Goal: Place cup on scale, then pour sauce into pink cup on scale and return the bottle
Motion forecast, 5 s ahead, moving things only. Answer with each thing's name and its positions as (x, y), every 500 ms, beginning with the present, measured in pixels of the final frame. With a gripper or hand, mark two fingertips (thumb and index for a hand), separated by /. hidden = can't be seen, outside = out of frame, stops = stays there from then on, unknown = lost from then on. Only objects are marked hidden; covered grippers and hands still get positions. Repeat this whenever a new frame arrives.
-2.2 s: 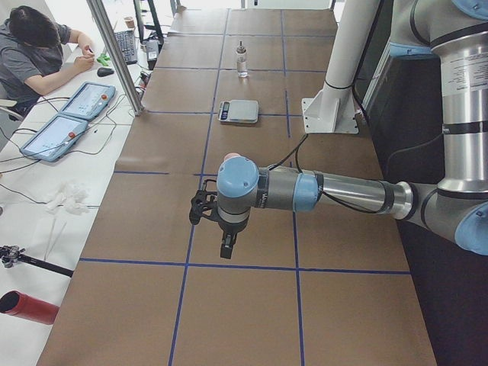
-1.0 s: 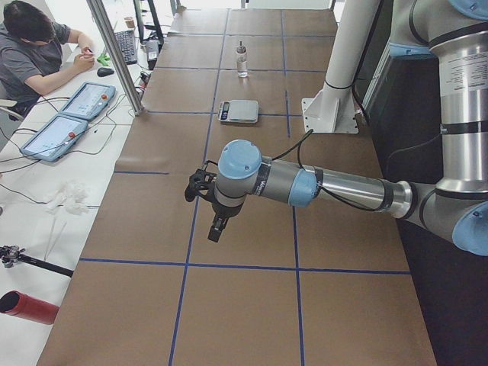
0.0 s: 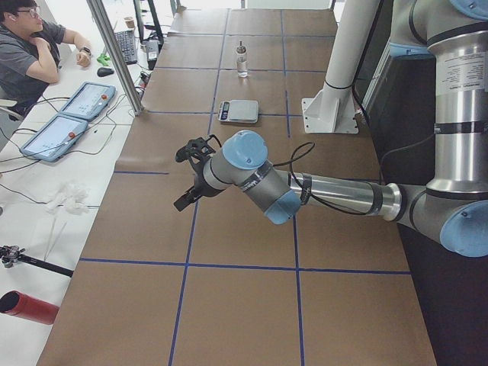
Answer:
pink cup: hidden hidden (233, 165) (233, 165) (233, 165) (232, 162) (231, 156) (231, 144) (233, 122) (235, 99) (236, 100)
left gripper: (176, 208)/(184, 201) (190, 194)/(195, 187) (204, 181)/(207, 174) (217, 177)/(219, 169) (231, 172)/(232, 164) (235, 167)/(236, 160) (234, 161)/(235, 156) (233, 149)/(235, 144) (235, 125)/(236, 121) (236, 102)/(237, 99) (238, 104)/(239, 99)
hand on the left: (35, 40)/(31, 39) (36, 40)/(33, 39) (37, 40)/(35, 39) (39, 41)/(37, 39) (40, 41)/(40, 40) stops

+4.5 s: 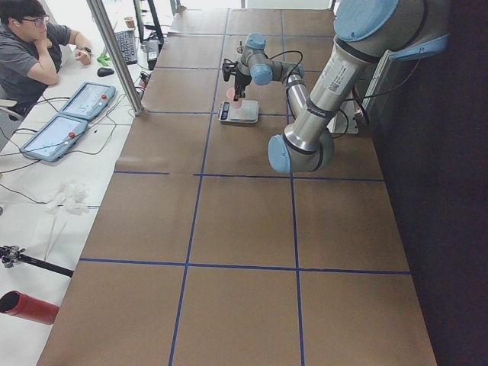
left gripper: (236, 101)/(237, 97) (238, 104)/(239, 99) (239, 108)/(240, 102) (223, 122)/(224, 115) (203, 143)/(208, 135) (163, 203)/(187, 188) (176, 225)/(194, 211) (190, 246)/(201, 233) (203, 267)/(207, 255) (203, 265)/(207, 254) (203, 263)/(207, 252)
right gripper: outside outside outside outside outside (248, 25)/(247, 20) (250, 38)/(249, 32) (253, 51)/(251, 44) (255, 64)/(253, 56) (252, 64)/(250, 55) (249, 64)/(247, 54)
hand on the left: (40, 40)/(41, 37) (40, 40)/(41, 37) (40, 40)/(41, 37) (40, 39)/(41, 37) (40, 39)/(41, 36) (39, 38)/(41, 35) (37, 36)/(39, 30) (35, 34)/(37, 25) stops

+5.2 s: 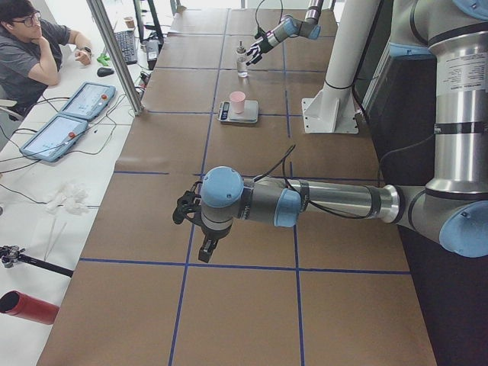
right gripper: (247, 64)/(246, 54) (245, 64)/(243, 54) (243, 64)/(241, 54) (241, 64)/(239, 54) (239, 64)/(239, 55) (238, 64)/(238, 56) (235, 64)/(235, 56) (233, 63)/(232, 55) (231, 65)/(231, 55) (231, 68)/(231, 55) (232, 71)/(230, 57)

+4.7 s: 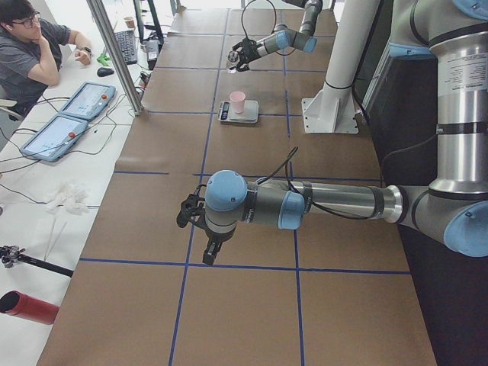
right gripper: (230, 69)/(231, 55) (233, 72)/(230, 58) (234, 75)/(229, 61) (234, 76)/(227, 63) (233, 73)/(226, 64) stops
hand on the left: (34, 34)/(37, 23) (34, 34)/(37, 23) (35, 35)/(39, 27) (39, 40)/(42, 37) (39, 40)/(42, 37) (40, 40)/(43, 37) (40, 40)/(43, 37) (40, 40)/(43, 37) (40, 40)/(43, 37) (40, 40)/(43, 37) (37, 35)/(39, 29)

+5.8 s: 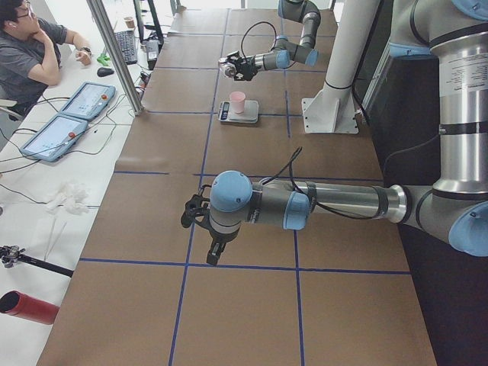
clear glass sauce bottle: (226, 67) (230, 65) (234, 64) (238, 60) stops
right gripper: (228, 75)/(223, 61) (230, 71)/(227, 59) (231, 67)/(231, 58) (235, 64)/(235, 56) (236, 63)/(236, 55) stops

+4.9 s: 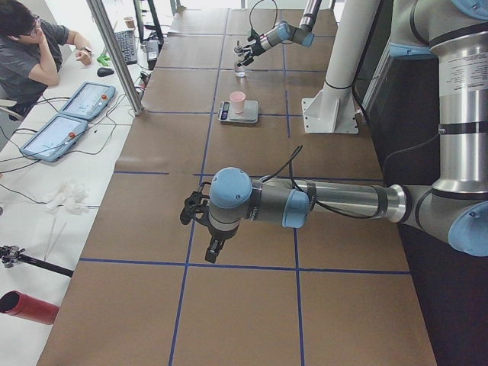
left gripper: (210, 262)/(213, 251) (210, 262)/(214, 251) (210, 262)/(214, 251) (210, 262)/(214, 252) (210, 262)/(214, 252) (210, 262)/(214, 252) (211, 264)/(215, 254) (211, 266)/(215, 255) (213, 268)/(216, 258) (216, 272)/(219, 261) (218, 276)/(221, 265)
right gripper: (239, 65)/(237, 55) (240, 53)/(237, 44) (241, 42)/(238, 32) (242, 30)/(238, 21) (240, 8)/(239, 4) outside outside outside outside outside outside

